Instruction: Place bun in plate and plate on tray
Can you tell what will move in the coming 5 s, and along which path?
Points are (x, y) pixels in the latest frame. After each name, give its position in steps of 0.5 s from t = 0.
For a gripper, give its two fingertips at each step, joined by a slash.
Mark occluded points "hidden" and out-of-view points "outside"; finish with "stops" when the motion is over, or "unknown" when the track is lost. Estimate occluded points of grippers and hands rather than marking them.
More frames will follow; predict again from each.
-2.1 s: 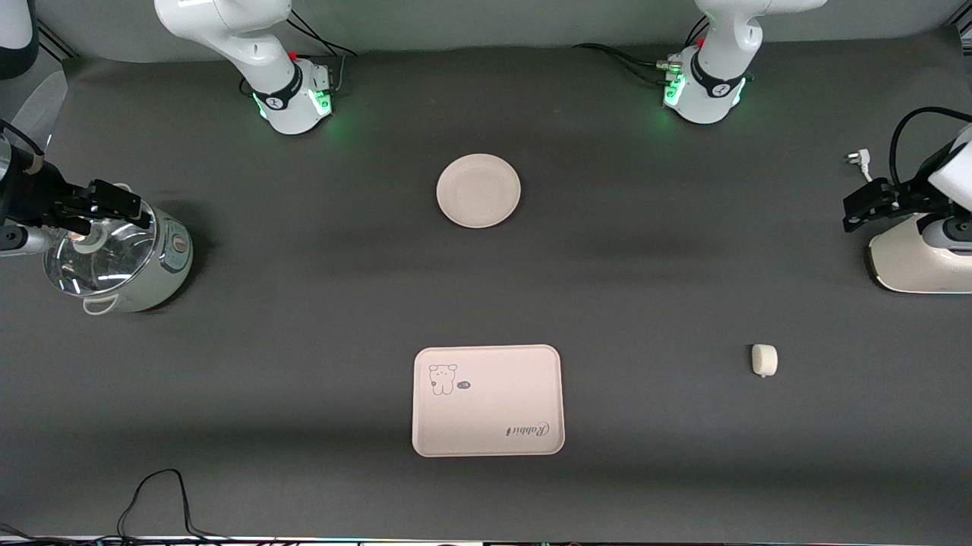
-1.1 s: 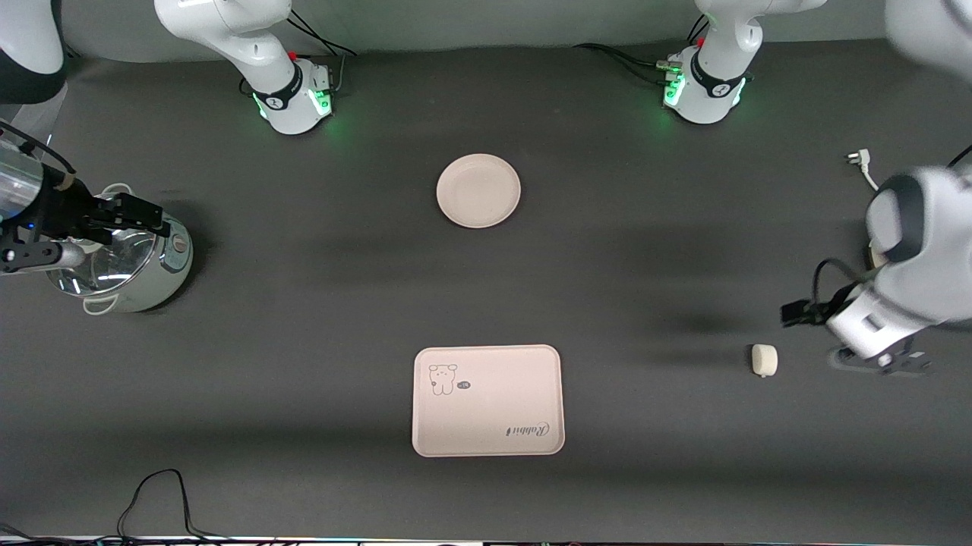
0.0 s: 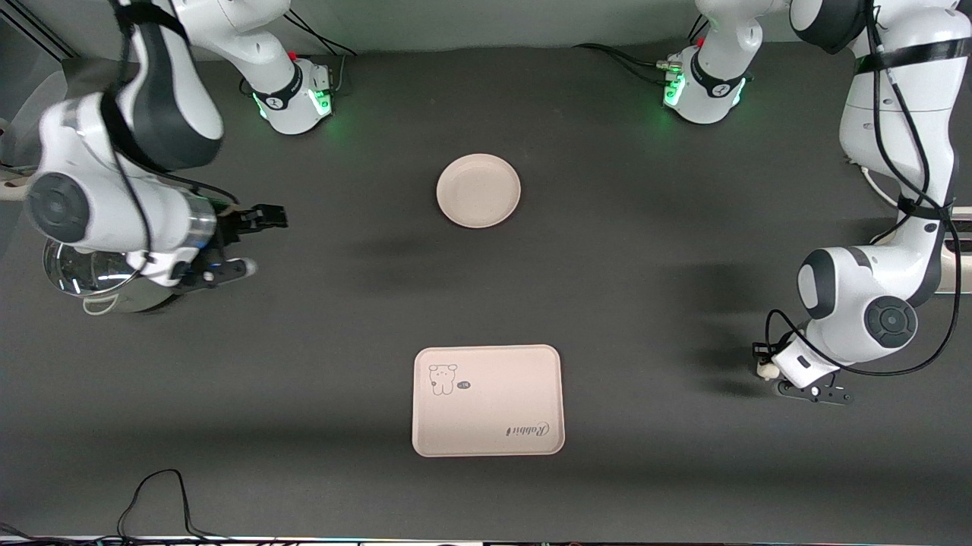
white bun: (767, 364) hidden hidden hidden hidden hidden hidden (477, 196) stops
robot's left gripper: (760, 361)/(769, 362) (729, 302)/(739, 302) (551, 205)/(562, 204) (466, 187)/(475, 185) (463, 196)/(486, 193) (455, 197)/(492, 191) (484, 217)/(529, 210) (648, 289)/(699, 275) (762, 286)/(817, 271) (808, 293)/(863, 277) (809, 290)/(868, 277)
robot's right gripper: (240, 236)/(284, 222) (301, 240)/(339, 229) (322, 240)/(361, 228) (322, 243)/(359, 232) (333, 240)/(370, 229) (347, 231)/(386, 224) (347, 231)/(385, 224) (364, 215)/(402, 206) (403, 193)/(440, 185) (415, 195)/(450, 191) (427, 196)/(449, 193)

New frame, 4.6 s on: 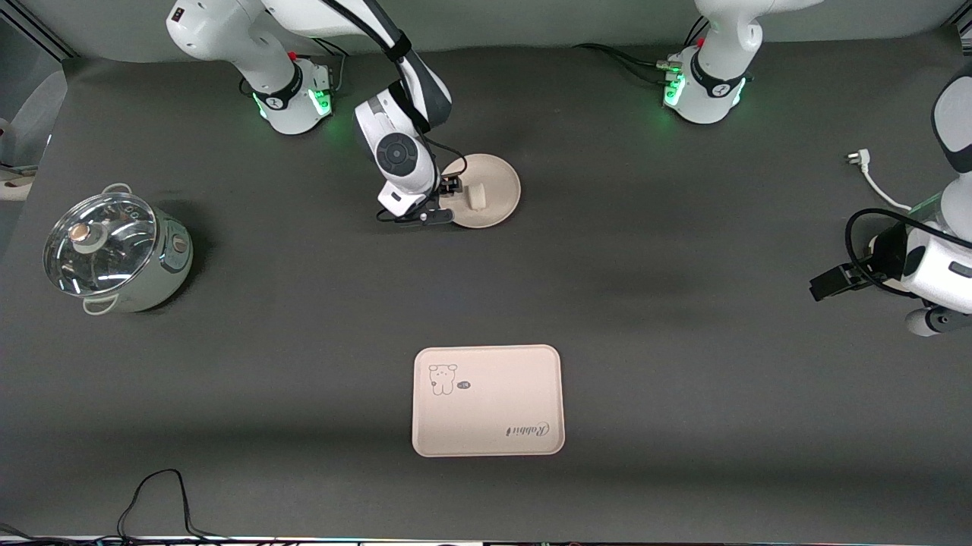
white bun: (477, 196) (479, 197) (480, 199) (478, 203) (463, 223) (440, 267) (465, 327) (479, 379) (484, 414) stops
round beige plate: (478, 191) (481, 192) (483, 193) (480, 197) (462, 216) (438, 255) (464, 314) (477, 366) (483, 402) stops
robot's left gripper: (816, 294)/(873, 278) (811, 288)/(870, 277) (812, 284)/(871, 276) (812, 283)/(873, 277) (811, 281)/(873, 277) (810, 283)/(874, 279) (815, 284)/(879, 280) (820, 283)/(885, 278) (819, 271)/(882, 266) stops
robot's right gripper: (417, 195)/(451, 192) (432, 196)/(446, 194) (443, 193)/(446, 193) (442, 195)/(444, 195) (419, 206)/(421, 206) (385, 244)/(387, 244) (417, 292)/(418, 292) (431, 356)/(433, 357) (446, 379)/(447, 380) (441, 377)/(457, 385) (395, 373)/(436, 383)

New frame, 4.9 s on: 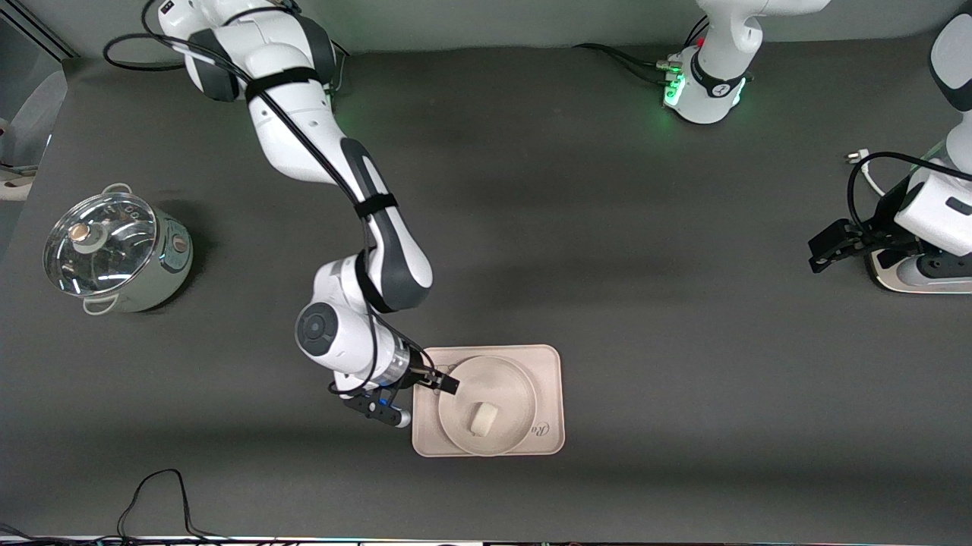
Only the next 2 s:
robot's left gripper: (814, 267)/(877, 264) (818, 268)/(882, 264) (808, 264)/(873, 261) (811, 254)/(877, 251) (819, 245)/(886, 242)
robot's right gripper: (417, 376)/(452, 388) (307, 347)/(357, 349) (182, 300)/(237, 300) (134, 246)/(190, 241) (130, 243)/(185, 237)

